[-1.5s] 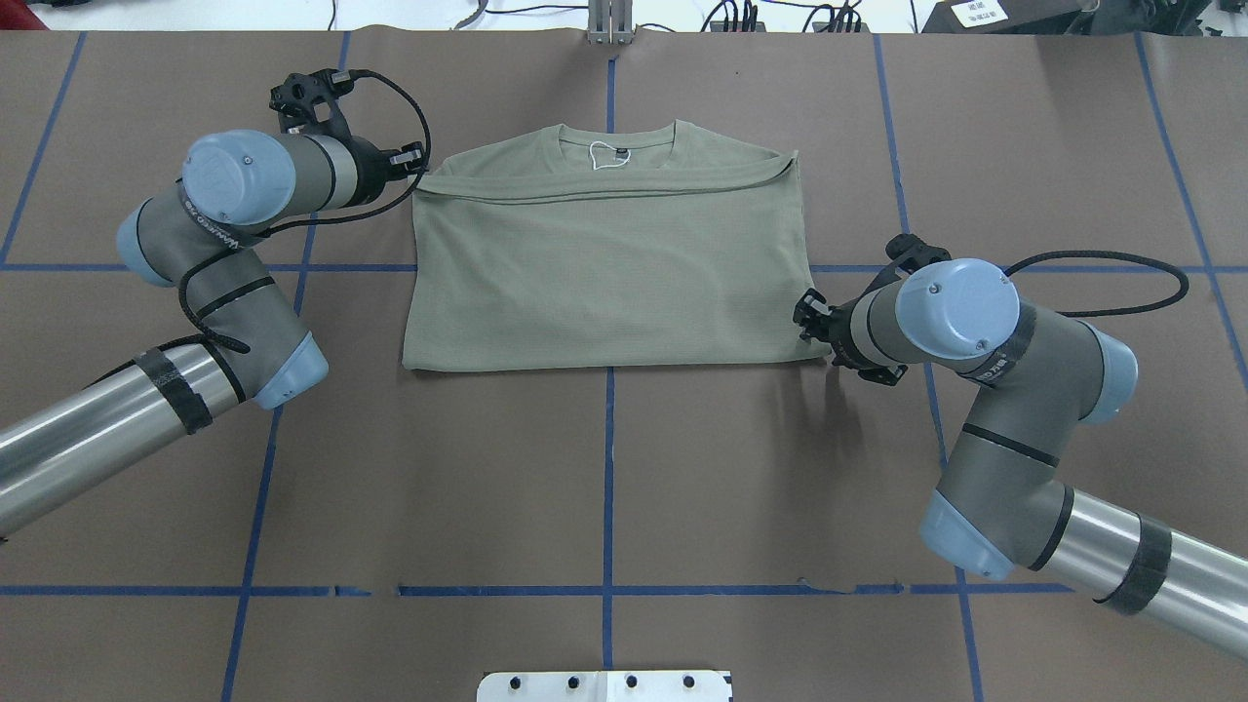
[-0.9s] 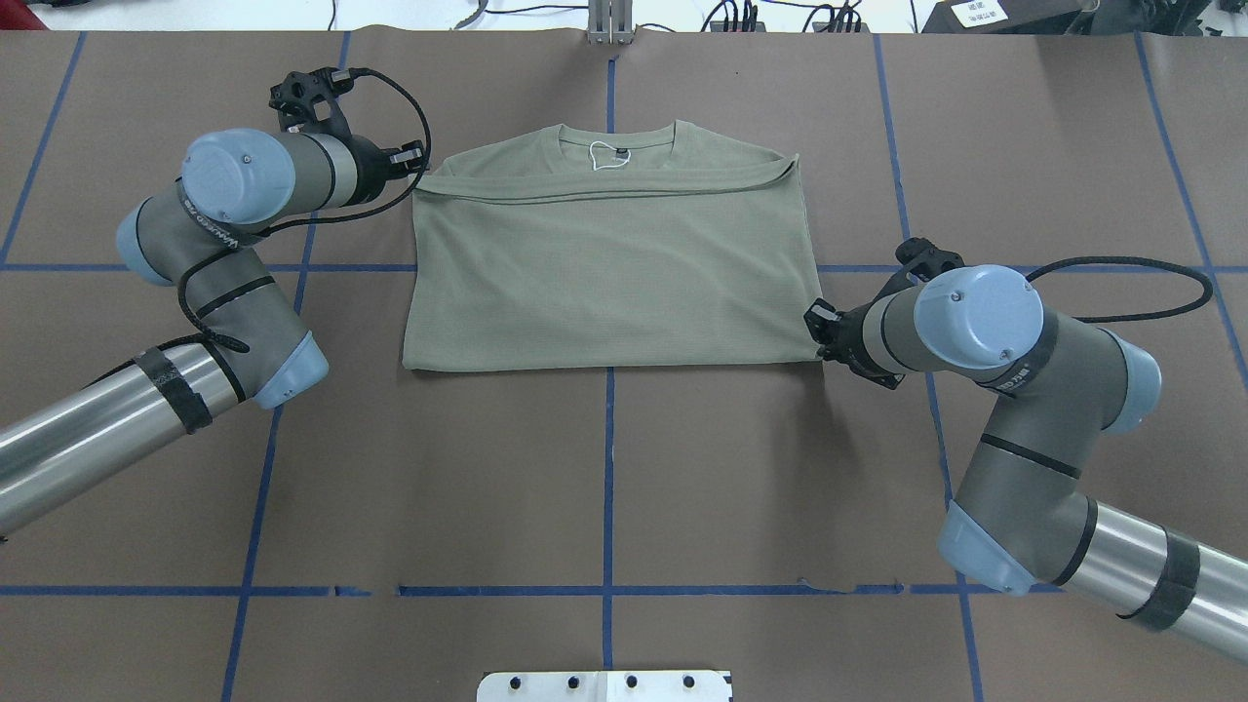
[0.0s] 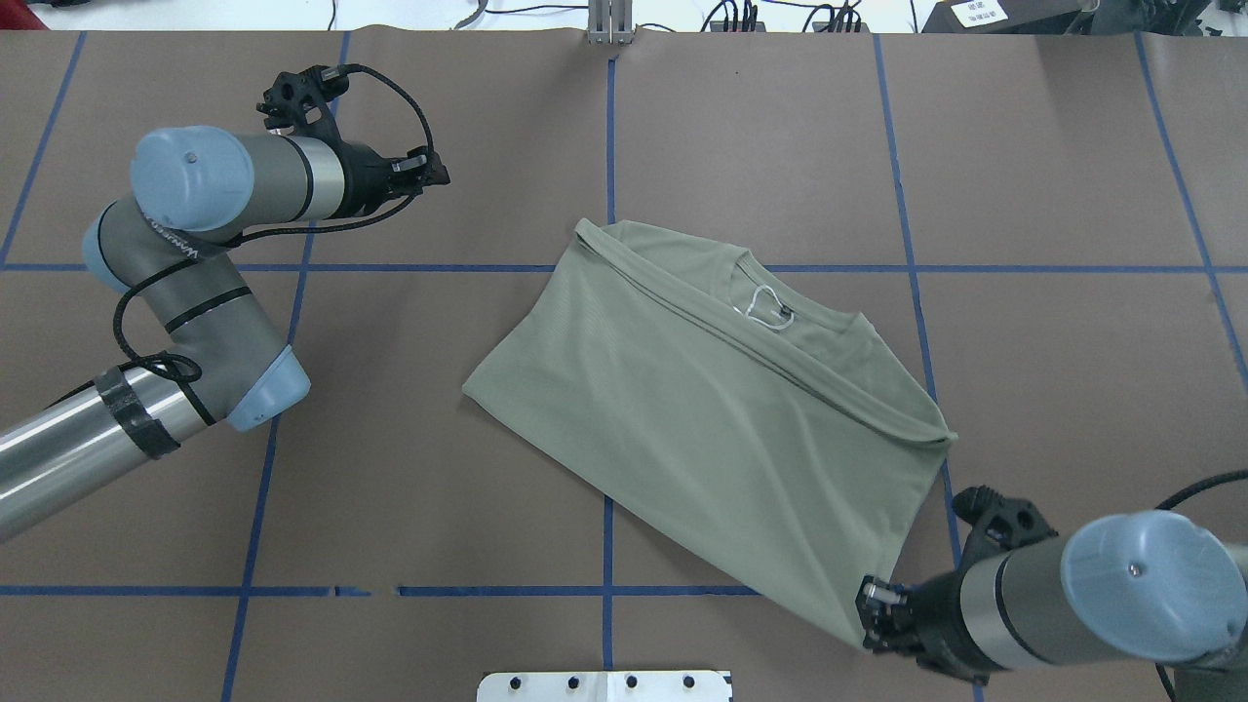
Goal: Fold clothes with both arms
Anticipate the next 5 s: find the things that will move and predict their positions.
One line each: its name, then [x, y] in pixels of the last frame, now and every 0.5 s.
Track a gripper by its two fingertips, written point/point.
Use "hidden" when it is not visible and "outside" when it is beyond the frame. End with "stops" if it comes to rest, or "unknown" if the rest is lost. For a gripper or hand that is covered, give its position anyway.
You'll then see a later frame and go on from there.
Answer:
olive green T-shirt: [723, 419] [727, 439] [730, 458] [733, 476] [733, 476] [733, 476] [723, 470] [679, 432] [634, 363] [614, 327] [614, 330]
robot's left gripper: [423, 184]/[448, 174] [453, 257]/[479, 241] [485, 389]/[517, 368] [500, 443]/[534, 424] [481, 436]/[515, 418] [480, 423]/[506, 408] [483, 392]/[485, 391] [464, 291]/[466, 290] [497, 160]/[498, 159] [508, 114]/[510, 113] [472, 153]/[491, 141]
robot's right gripper: [869, 626]/[871, 628] outside [838, 573]/[909, 630] [807, 455]/[870, 510] [807, 438]/[869, 493] [809, 436]/[871, 491] [811, 435]/[872, 490] [812, 427]/[873, 482] [804, 374]/[861, 433] [779, 351]/[835, 411] [726, 391]/[793, 434]

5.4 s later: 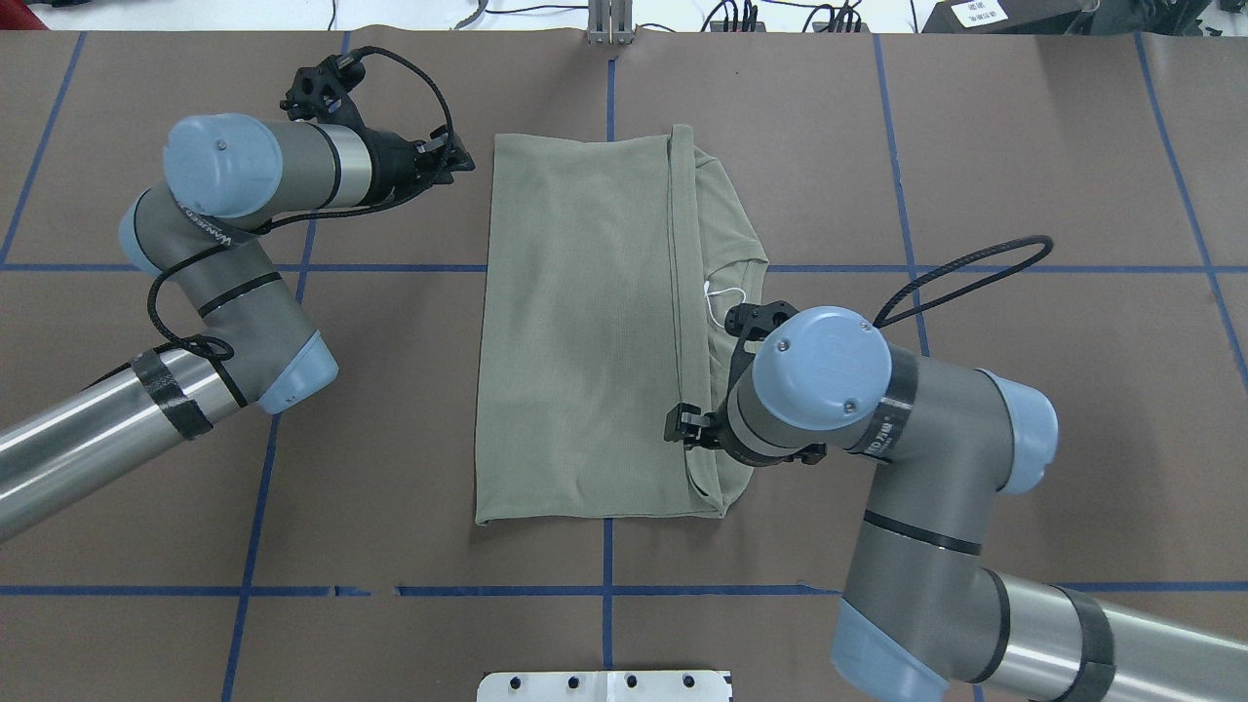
robot's left gripper: [454, 174]/[473, 161] [444, 186]/[464, 173] [444, 189]/[465, 176] [450, 185]/[471, 172] [457, 183]/[479, 169] [446, 190]/[468, 176] [436, 200]/[457, 186] stops
robot's right gripper: [691, 441]/[769, 454] [667, 474]/[744, 467] [684, 491]/[756, 476] [751, 497]/[819, 475] [813, 501]/[882, 474] [757, 448]/[830, 423] [698, 399]/[767, 376] [693, 389]/[761, 367] [749, 365]/[816, 344] [818, 340]/[888, 317] [738, 289]/[808, 275]

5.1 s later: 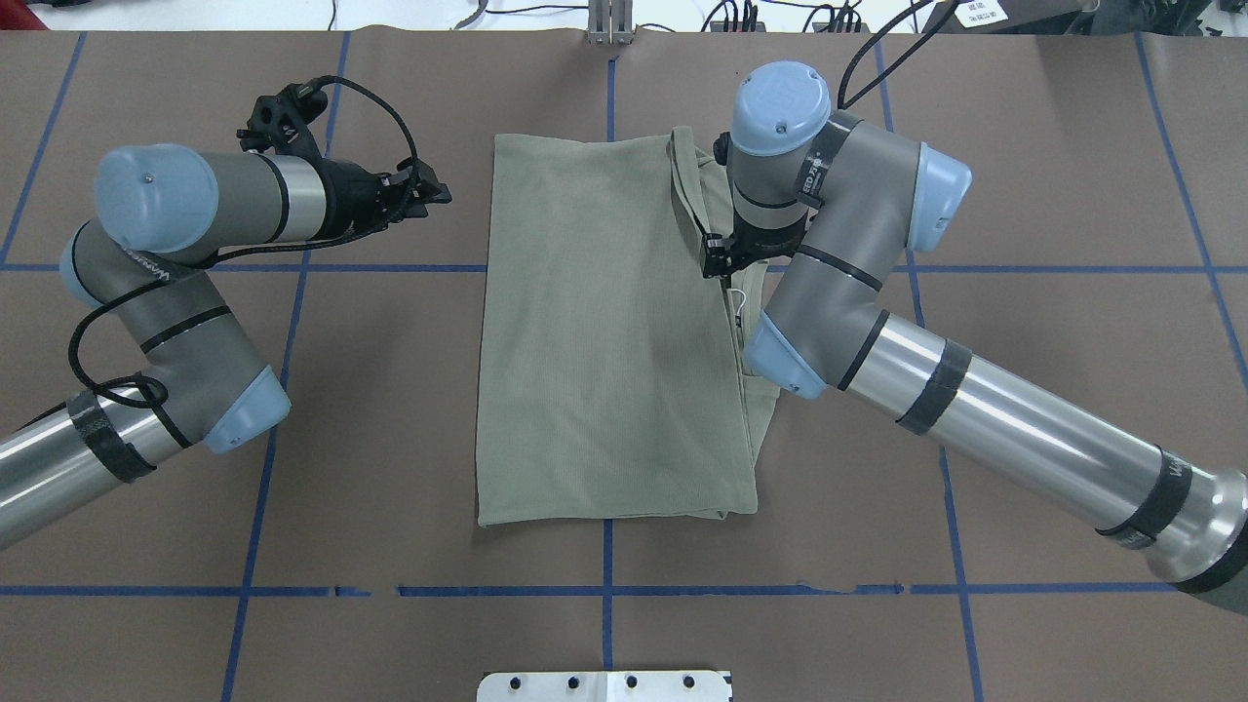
robot's left gripper: [427, 207]/[449, 193] [418, 218]/[440, 204] stops
robot's right gripper: [728, 282]/[797, 269] [697, 250]/[763, 238] [736, 221]/[800, 207] [739, 197]/[807, 187] [690, 288]/[761, 305] [672, 404]/[736, 440] [701, 447]/[764, 487] [693, 462]/[755, 505] [691, 471]/[753, 513] [693, 473]/[754, 514] [701, 476]/[752, 510]

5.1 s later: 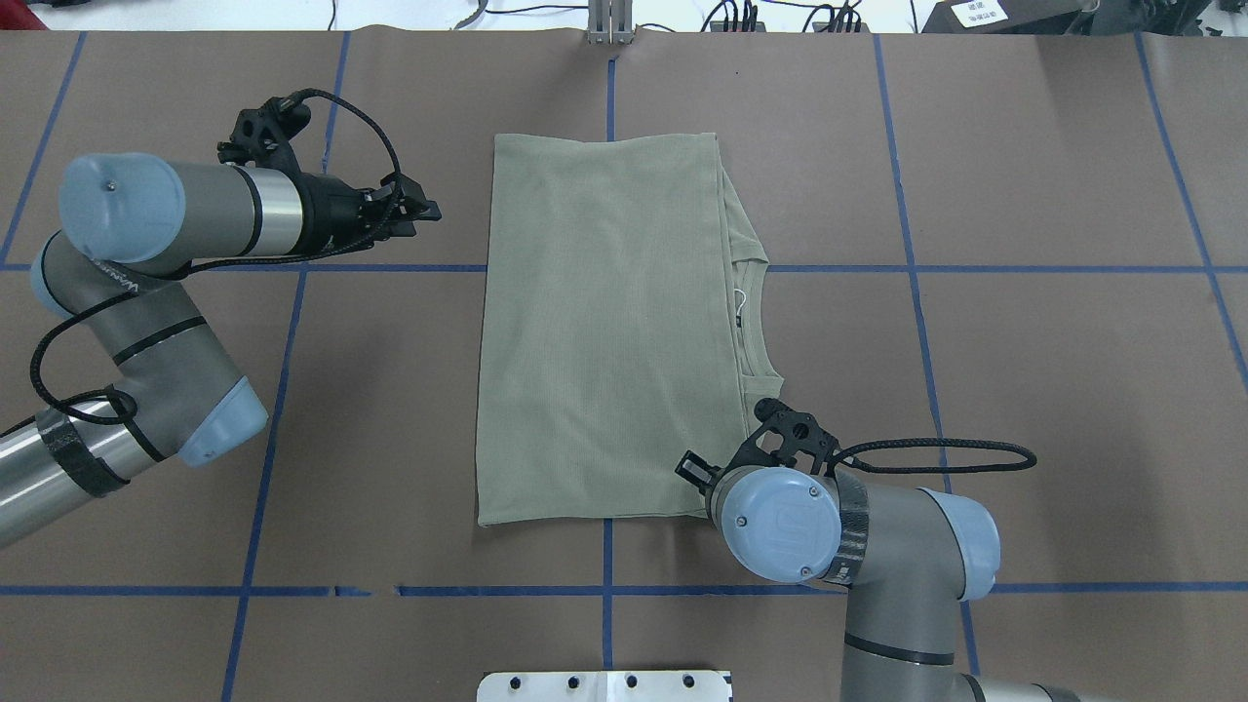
robot's left gripper: [416, 225]/[439, 210] [417, 223]/[440, 208] [414, 225]/[437, 209] [408, 228]/[431, 213] [407, 229]/[431, 213] [407, 229]/[431, 213] [406, 230]/[431, 214] [417, 307]/[443, 283] [449, 427]/[480, 402] [468, 488]/[501, 465] [473, 513]/[506, 491]
robot's right gripper: [702, 477]/[751, 510] [704, 479]/[753, 512] [703, 480]/[747, 510] [708, 479]/[742, 503] [722, 484]/[729, 488] stops

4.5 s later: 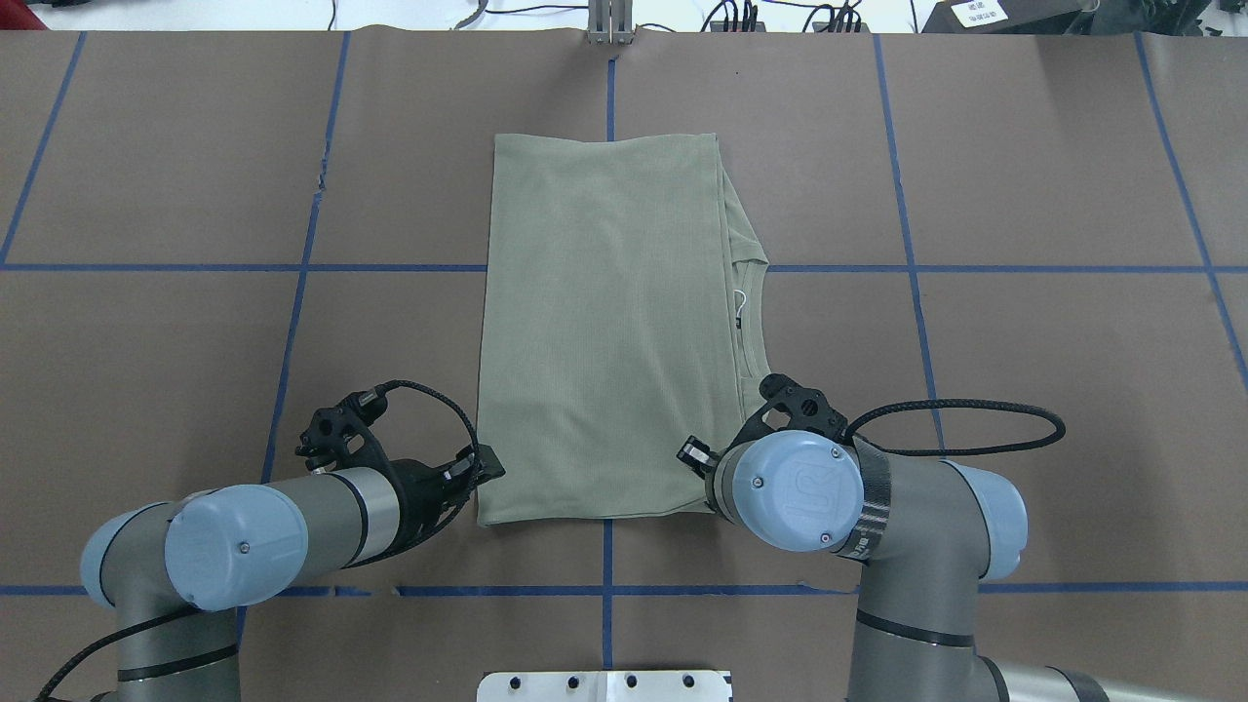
olive green T-shirt: [614, 330] [614, 330] [614, 330] [614, 333] [616, 371] [617, 408] [618, 436] [619, 407] [622, 357] [620, 347] [617, 338]
robot's left gripper: [468, 488]/[501, 465] [473, 514]/[506, 492] [475, 524]/[506, 504] [491, 515]/[503, 507] [473, 510]/[475, 509] [469, 580]/[471, 579] [495, 633]/[496, 632] [503, 513]/[505, 511] [481, 360]/[483, 359] [489, 296]/[491, 294] [488, 261]/[490, 260]
robot's right gripper: [718, 482]/[723, 485] [717, 482]/[722, 486] [717, 482]/[722, 485] [717, 482]/[722, 485] [715, 487]/[719, 490] [699, 550]/[704, 554] [725, 587]/[731, 591] [719, 484]/[724, 489] [725, 347]/[730, 351] [714, 281]/[718, 284] [710, 259]/[714, 262]

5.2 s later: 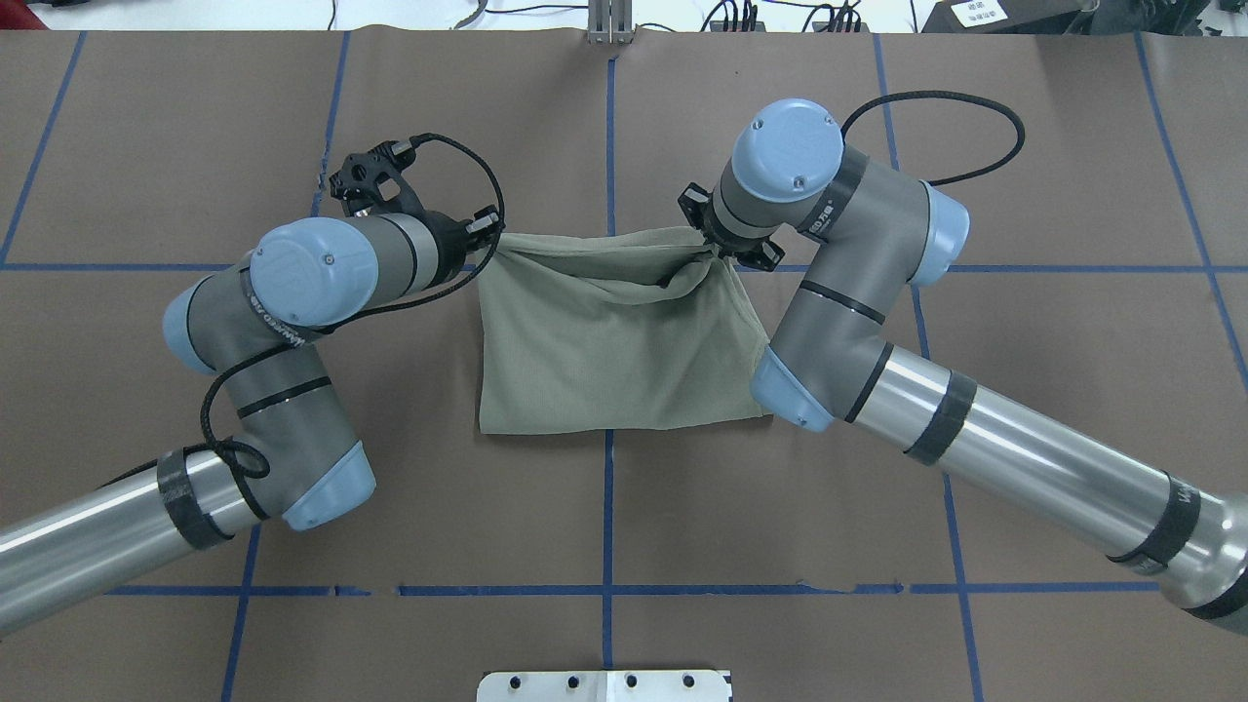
robot's left gripper: [480, 223]/[482, 222] [432, 174]/[460, 163] [388, 171]/[416, 166] [214, 155]/[241, 159] outside/[28, 136] outside outside outside outside outside outside
robot's right gripper: [713, 233]/[728, 243] [751, 156]/[810, 181] [865, 142]/[931, 160] [1093, 125]/[1161, 131] outside outside outside outside outside outside outside

